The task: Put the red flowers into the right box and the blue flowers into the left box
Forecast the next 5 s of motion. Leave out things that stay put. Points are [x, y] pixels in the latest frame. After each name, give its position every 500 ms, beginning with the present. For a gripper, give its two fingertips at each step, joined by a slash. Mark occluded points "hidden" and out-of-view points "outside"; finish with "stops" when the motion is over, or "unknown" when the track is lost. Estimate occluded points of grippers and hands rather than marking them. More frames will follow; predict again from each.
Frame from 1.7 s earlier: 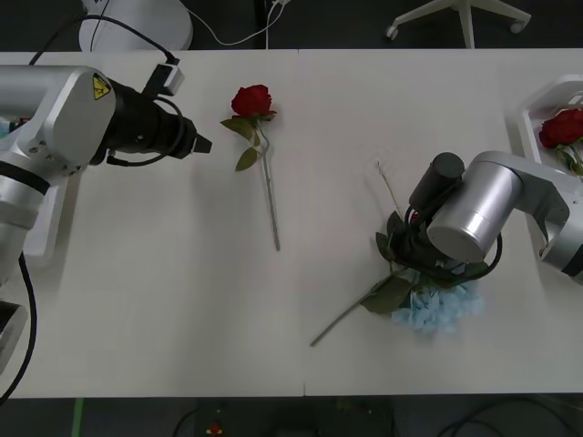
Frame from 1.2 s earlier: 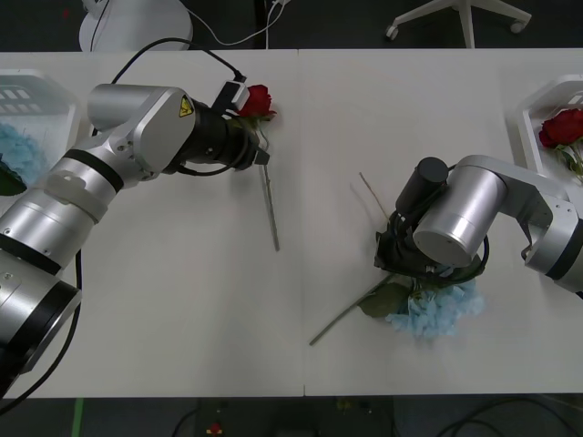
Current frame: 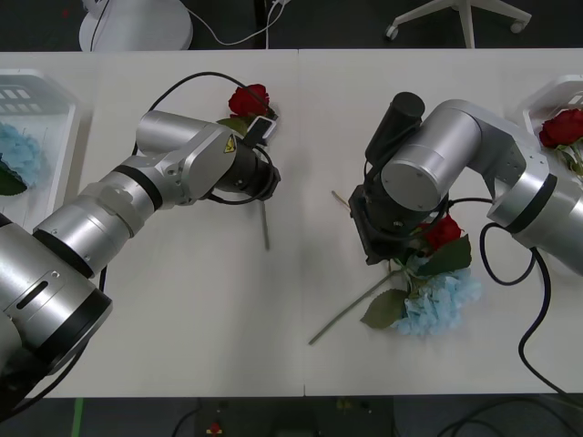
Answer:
red rose: [252, 157] [264, 129] [206, 92] [149, 74] [174, 77] [230, 85] [276, 91] stops
robot's left gripper: [268, 183]/[262, 180] [257, 156]/[257, 156] [204, 107]/[204, 107] [139, 113]/[139, 113] [198, 134]/[198, 134] [239, 143]/[239, 143] [266, 140]/[266, 139] stops
robot's right gripper: [355, 218]/[368, 258] [360, 212]/[361, 254] [398, 227]/[398, 269] [409, 251]/[410, 283] [406, 268]/[406, 269] [411, 257]/[415, 289] [414, 199]/[440, 233] [389, 203]/[422, 210] [379, 201]/[396, 193] [386, 237]/[392, 220] [333, 257]/[340, 236]

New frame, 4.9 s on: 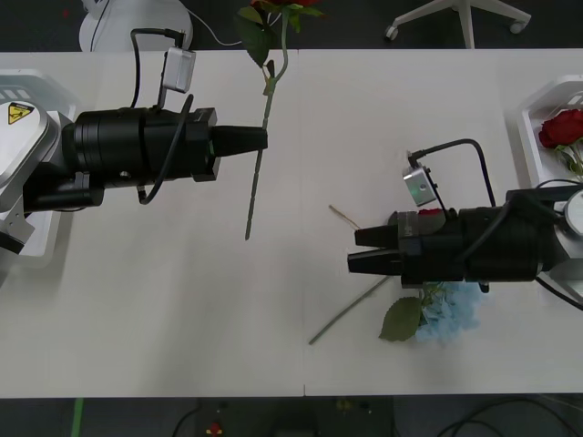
red rose: [274, 88] [274, 88] [274, 88] [275, 89] [277, 91] [280, 94] [287, 98] [363, 100] [560, 56] hidden hidden
robot's left gripper: [266, 136]/[266, 136] [266, 136]/[266, 136] [266, 136]/[266, 136] [266, 136]/[266, 136] [266, 136]/[266, 136] [267, 142]/[265, 131] [267, 146]/[265, 128] [261, 115]/[258, 101] [168, 81]/[181, 82] [142, 78]/[146, 59] [145, 78]/[98, 41]
robot's right gripper: [347, 259]/[353, 238] [272, 243]/[286, 223] [226, 237]/[245, 218] [212, 210]/[233, 195] [220, 201]/[220, 201] [220, 201]/[220, 201] [223, 202]/[224, 202] [341, 194]/[342, 194] [556, 162]/[557, 162] outside outside

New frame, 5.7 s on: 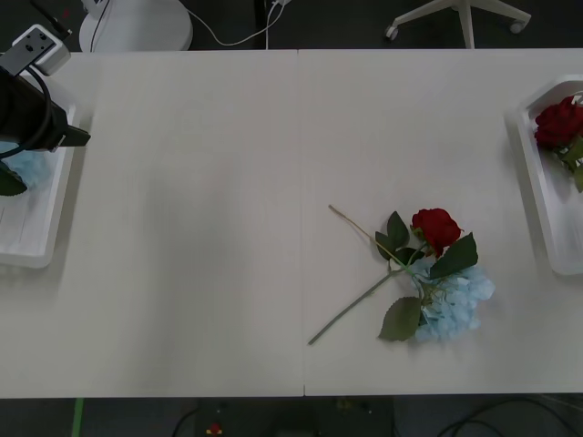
red rose: [565, 146] [541, 178] hidden hidden hidden [541, 178] stops
blue hydrangea: [424, 283] [424, 283] [424, 283] [424, 283] [424, 283] [424, 283] [424, 283] [428, 268] [432, 252] [437, 232] [407, 148]
robot's left gripper: [81, 136]/[34, 99] [102, 144]/[82, 100] [99, 170]/[94, 121] [81, 179]/[83, 136] stops
robot's right gripper: outside [551, 176]/outside [450, 191]/[478, 234] [423, 225]/[433, 273] [396, 247]/[396, 289] [401, 248]/[398, 287] [401, 255]/[399, 294] [397, 273]/[397, 278] [398, 275]/[398, 276] [426, 242]/[426, 242] [430, 174]/[430, 174]

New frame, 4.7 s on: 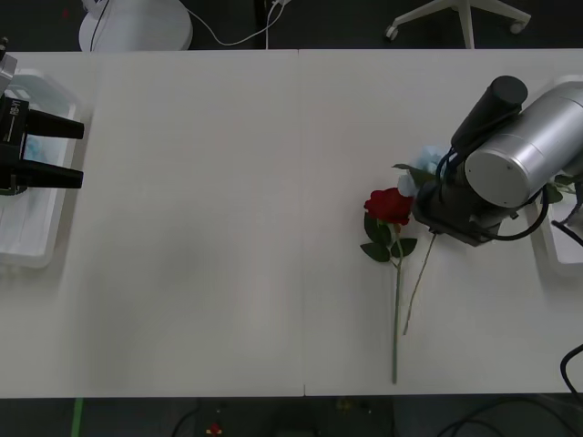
blue hydrangea: [439, 217] [385, 102] [269, 41] [189, 41] [139, 40] [136, 38] [136, 37] [136, 36] [101, 44] [42, 49] hidden
robot's left gripper: [80, 177]/[81, 134] [80, 177]/[81, 134] [81, 177]/[82, 138] [95, 148]/[101, 116] [120, 141]/[127, 122] [165, 123]/[168, 109] [178, 112]/[178, 111] [178, 110]/[178, 110] [155, 116]/[155, 116] [69, 130]/[69, 130] outside
robot's right gripper: [435, 229]/[435, 229] [394, 128]/[394, 128] [276, 25]/[276, 25] [152, 8]/[153, 9] [131, 11]/[132, 11] [129, 10]/[129, 10] [128, 9]/[129, 10] outside/[139, 10] [145, 23]/[198, 38] [282, 125]/[329, 129] [362, 199]/[412, 195]

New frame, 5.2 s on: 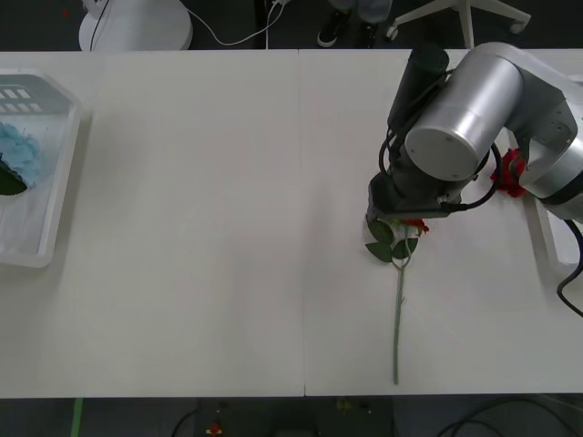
red rose: [399, 273] [399, 273] [399, 273] [402, 268] [414, 245] [427, 221] [493, 156] [576, 82] hidden [580, 110] [580, 118]
blue hydrangea: hidden hidden [17, 154] [58, 191] [64, 205] [70, 219] [73, 224] stops
robot's left gripper: outside outside outside outside outside [7, 157]/[0, 132] [59, 153]/[49, 120] [108, 144]/[103, 107] [126, 147]/[124, 109] stops
robot's right gripper: [373, 216]/[424, 213] [384, 244]/[430, 243] [391, 241]/[436, 243] [385, 243]/[428, 246] [403, 246]/[407, 246] [421, 226]/[422, 226] [512, 109]/[513, 109] outside outside outside outside

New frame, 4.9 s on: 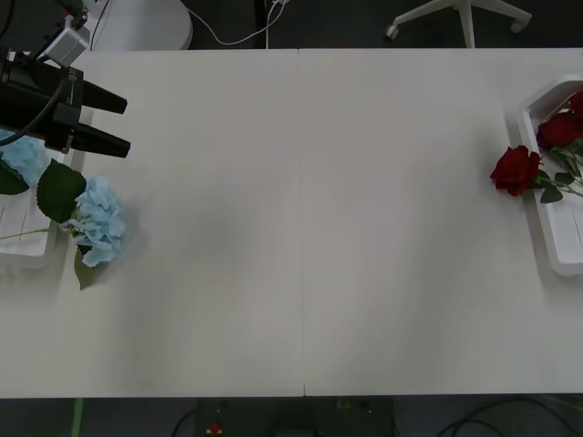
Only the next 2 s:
robot's right gripper: outside [561, 113]/[581, 77] [487, 169]/[487, 128] [463, 165]/[459, 119] [462, 166]/[458, 113]

